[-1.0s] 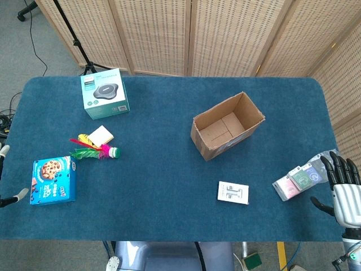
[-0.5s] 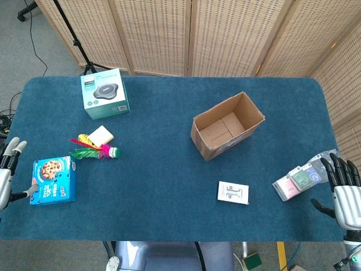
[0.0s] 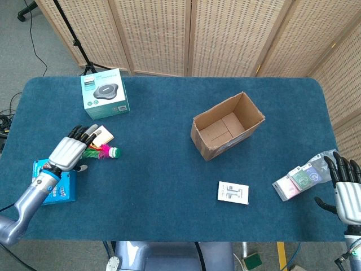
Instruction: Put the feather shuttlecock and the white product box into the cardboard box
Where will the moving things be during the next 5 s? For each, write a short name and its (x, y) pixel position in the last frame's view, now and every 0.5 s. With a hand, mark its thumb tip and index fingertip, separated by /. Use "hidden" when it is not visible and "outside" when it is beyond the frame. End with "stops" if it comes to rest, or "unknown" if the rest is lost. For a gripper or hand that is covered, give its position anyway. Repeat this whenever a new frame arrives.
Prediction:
colorful feather shuttlecock: (95, 148) (95, 148) (96, 147) (98, 140) (128, 116) (182, 97) (214, 105) (220, 128) stops
left robot hand: (86, 167)/(100, 132) (102, 164)/(115, 139) (109, 159)/(116, 143) (111, 153)/(118, 139) (139, 137)/(148, 126) (193, 129)/(202, 120) (225, 135)/(231, 130) (237, 135)/(254, 123) (222, 123)/(245, 107) (118, 118)/(146, 91) (64, 161)/(64, 118)
right robot hand: (315, 198)/(325, 157) (314, 198)/(322, 157) (314, 199)/(322, 157) (315, 199)/(323, 158) (316, 198)/(325, 157) (322, 196)/(334, 155) (329, 195)/(343, 154) (328, 196)/(342, 155) (324, 197)/(336, 156) (316, 199)/(324, 158) (294, 203)/(285, 162)

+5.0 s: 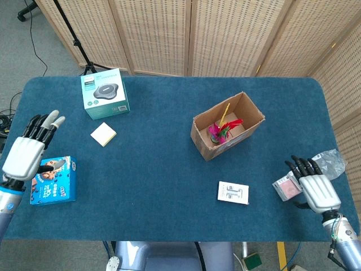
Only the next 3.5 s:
white product box: (233, 193) (233, 193) (233, 193) (227, 191) (235, 154) (242, 95) (236, 107) (240, 111)
left robot hand: (64, 161)/(64, 118) (43, 171)/(31, 126) (43, 169)/(30, 124) (43, 169)/(30, 123) (47, 169)/(35, 124) (45, 169)/(33, 125) stops
right robot hand: (294, 203)/(285, 162) (261, 209)/(241, 174) (243, 207)/(226, 174) (237, 204)/(222, 178) (244, 167)/(232, 139) (249, 110)/(242, 80) (243, 121)/(233, 94) (241, 123)/(232, 101)

